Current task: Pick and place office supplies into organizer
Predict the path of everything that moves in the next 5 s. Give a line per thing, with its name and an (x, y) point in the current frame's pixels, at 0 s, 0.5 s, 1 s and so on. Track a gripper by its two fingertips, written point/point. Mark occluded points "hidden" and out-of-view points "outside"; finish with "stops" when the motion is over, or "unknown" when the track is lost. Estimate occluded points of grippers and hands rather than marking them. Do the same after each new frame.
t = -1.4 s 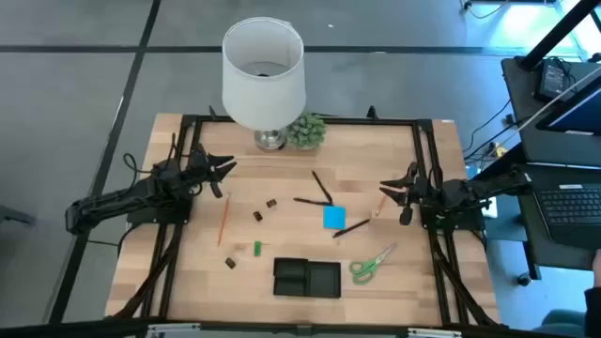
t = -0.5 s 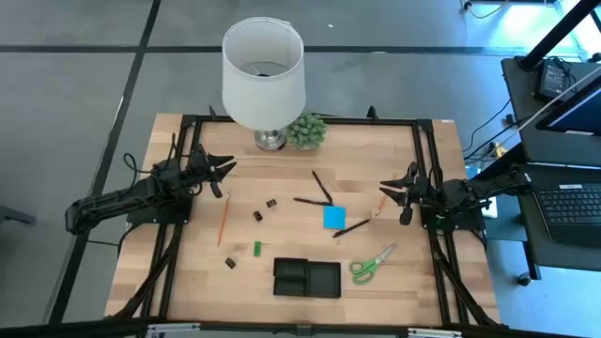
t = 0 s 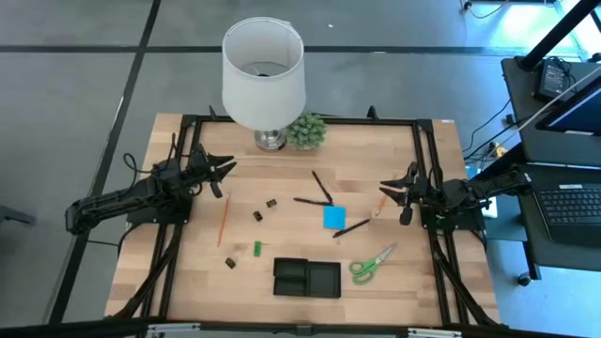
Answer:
robot's left gripper: (235, 158)/(237, 163) (235, 158)/(237, 163) (235, 158)/(237, 163) (235, 158)/(237, 163) (235, 158)/(237, 163) (233, 156)/(236, 161) (236, 161)/(238, 171) (251, 167)/(252, 178) (272, 188)/(272, 199) (278, 201)/(279, 211) (275, 199)/(275, 208)

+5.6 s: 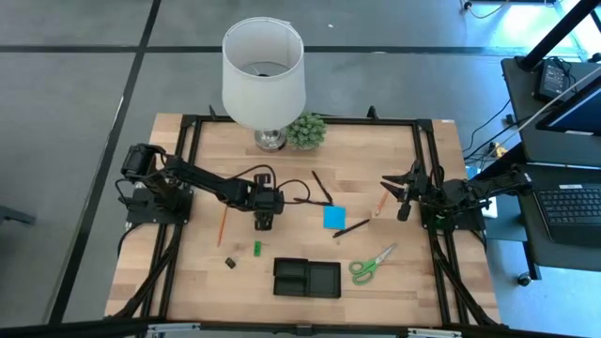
black binder clip: hidden hidden hidden (302, 247) (297, 277) (294, 284) (293, 284) hidden hidden hidden hidden
robot's left gripper: (274, 199)/(274, 205) (275, 203)/(275, 204) (287, 210)/(287, 210) (299, 250)/(299, 250) (284, 285)/(284, 285) (284, 293)/(284, 293) (284, 286)/(284, 286) (284, 286)/(284, 286) (286, 282)/(286, 283) (282, 284)/(281, 289) (272, 278)/(272, 284)

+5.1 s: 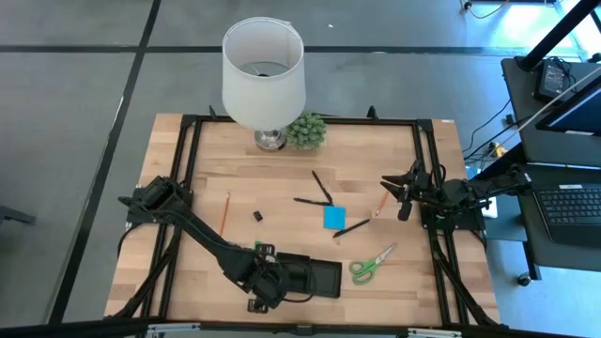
robot's left gripper: (271, 278)/(270, 284) (242, 269)/(238, 276) (231, 258)/(227, 265) (233, 254)/(230, 260) (237, 260)/(234, 267) (232, 258)/(229, 264) (230, 258)/(229, 262) (230, 260)/(229, 261) (244, 268)/(244, 268) (275, 285)/(275, 285) (282, 286)/(282, 286)

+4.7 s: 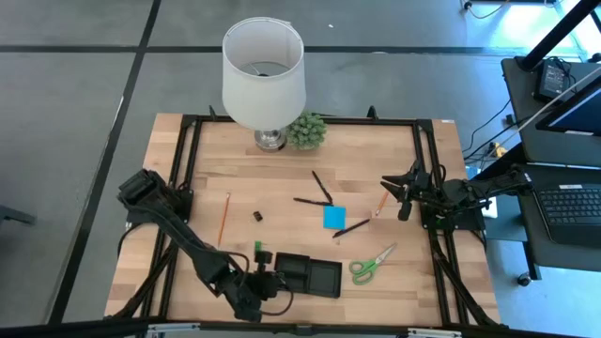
robot's left gripper: (280, 289)/(280, 289) (281, 287)/(281, 288) (280, 288)/(280, 290) (279, 287)/(278, 292) (267, 248)/(267, 254) (256, 219)/(254, 228) (257, 212)/(254, 220) (257, 211)/(254, 218) (258, 211)/(254, 217) (258, 212)/(254, 219) (257, 215)/(256, 218)

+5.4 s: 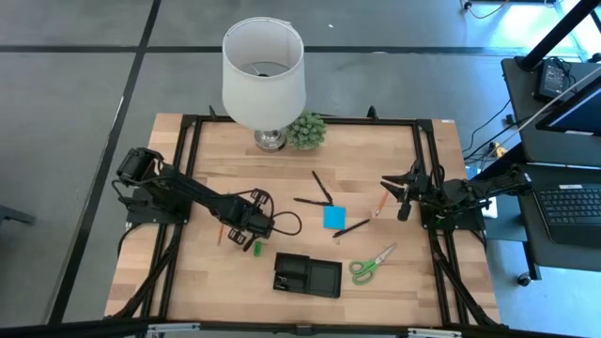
black binder clip: hidden hidden (281, 278) (287, 279) (294, 280) (297, 282) stops
robot's left gripper: (257, 216)/(257, 216) (255, 223)/(255, 223) (267, 273)/(267, 273) (278, 282)/(278, 282) (282, 280)/(282, 281) (284, 277)/(283, 280) (279, 282)/(278, 286) (252, 258)/(254, 263) (254, 246)/(258, 252) (254, 233)/(262, 238) (256, 240)/(265, 243)

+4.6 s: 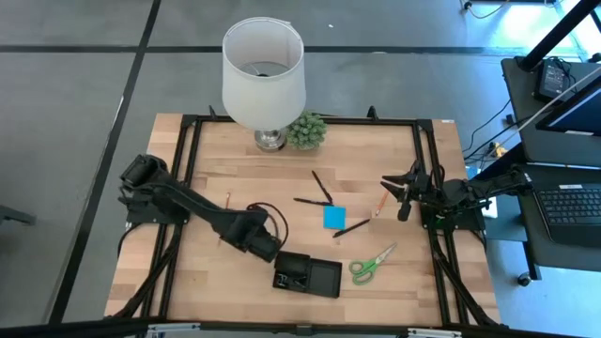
robot's left gripper: (254, 233)/(262, 238) (257, 241)/(266, 244) (255, 241)/(264, 242) (256, 241)/(265, 241) (259, 240)/(268, 240) (255, 241)/(264, 240) (252, 242)/(262, 242) (250, 246)/(262, 245) stops

